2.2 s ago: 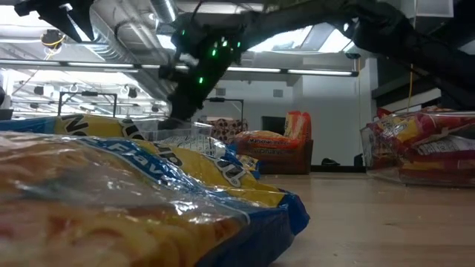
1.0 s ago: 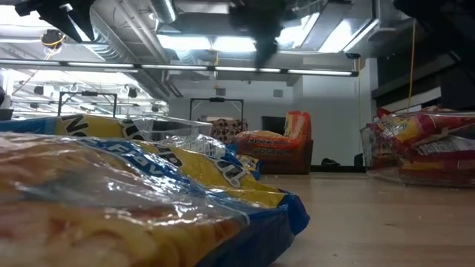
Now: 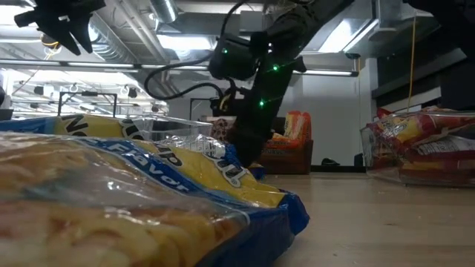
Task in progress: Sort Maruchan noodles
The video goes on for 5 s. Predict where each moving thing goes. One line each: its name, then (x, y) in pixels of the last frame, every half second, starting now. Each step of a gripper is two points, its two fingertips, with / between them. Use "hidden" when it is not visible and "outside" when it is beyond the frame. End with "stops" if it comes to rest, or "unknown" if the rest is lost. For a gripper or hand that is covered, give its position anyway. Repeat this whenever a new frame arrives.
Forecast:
blue and yellow noodle packet: (236, 168) (237, 159) (196, 120) (154, 82) (163, 130) (167, 129) (168, 138) (169, 146) (169, 151) stops
robot's right gripper: (235, 179)/(243, 168) (241, 161)/(241, 161) (221, 60)/(221, 60) (173, 73)/(173, 73) (173, 119)/(173, 117) (173, 90)/(173, 87) (163, 124)/(165, 121) (160, 130)/(163, 128) (175, 58)/(179, 63) (206, 55)/(209, 75) (189, 138)/(209, 167)

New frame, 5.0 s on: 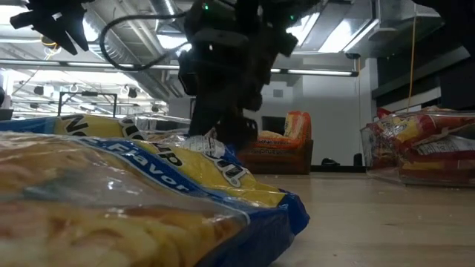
blue and yellow noodle packet: (183, 161) (181, 154) (181, 156) (183, 161) (184, 162) (178, 166) (167, 147) (156, 121) (151, 82) (167, 125) (168, 130)
robot's right gripper: (189, 138)/(209, 167) (186, 148)/(200, 174) (189, 153)/(189, 154) (173, 85)/(173, 85) (226, 96)/(241, 113) (169, 161)/(215, 182) (181, 183)/(195, 190) (164, 133)/(165, 133) (169, 62)/(170, 63) (177, 111)/(178, 112) (171, 109)/(182, 119)

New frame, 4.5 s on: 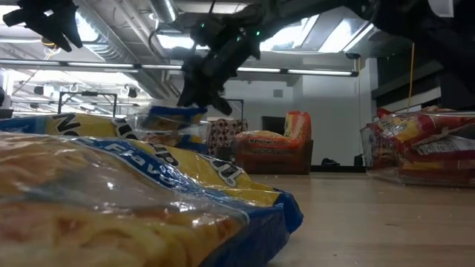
blue and yellow noodle packet: (167, 125) (168, 130) (170, 134) (171, 137) (171, 138) (171, 138) (171, 138) (171, 138) hidden (171, 138) (171, 138)
blue and yellow noodle packet: (130, 195) (130, 195) (130, 195) (130, 195) (130, 195) (130, 196) (126, 203) (100, 159) (125, 151) (158, 67) (161, 73)
robot's right gripper: (177, 111)/(178, 112) (171, 109)/(182, 119) (165, 92)/(175, 99) (170, 103)/(178, 108) (207, 32)/(212, 48) (120, 18)/(150, 74) (52, 177)/(112, 201) (89, 219)/(102, 221) (129, 117)/(130, 118) (161, 47)/(161, 47) (164, 52)/(164, 52)

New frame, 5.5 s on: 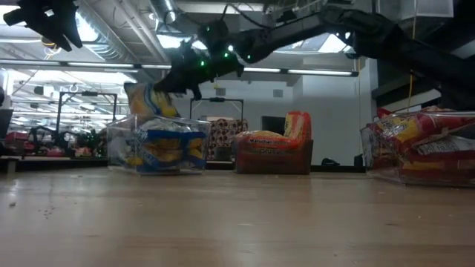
blue and yellow noodle packet: (151, 108) (142, 113) (134, 118) (125, 119) stops
robot's left gripper: (73, 52)/(82, 49) (73, 52)/(82, 49) (73, 52)/(83, 49) (81, 49)/(91, 45) (119, 3)/outside outside (85, 2)/outside outside (80, 19)/(78, 7) (106, 47)/(106, 35) (125, 57)/(121, 43)
robot's right gripper: (155, 84)/(155, 84) (152, 100)/(154, 102) (162, 59)/(169, 71) outside outside outside outside/(361, 4) outside outside/(387, 3) (384, 11)/(369, 36) (383, 13)/(368, 38)

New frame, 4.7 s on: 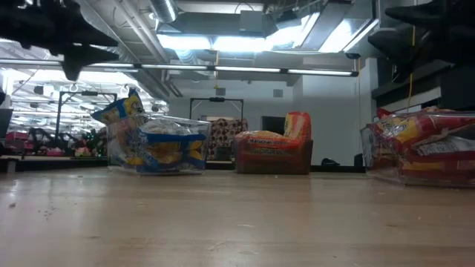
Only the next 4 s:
robot's left gripper: (117, 56)/(116, 45) (128, 67)/(124, 54) stops
robot's right gripper: (384, 11)/(369, 37) (382, 14)/(368, 39) (371, 52)/(363, 73) (371, 63)/(364, 83) stops

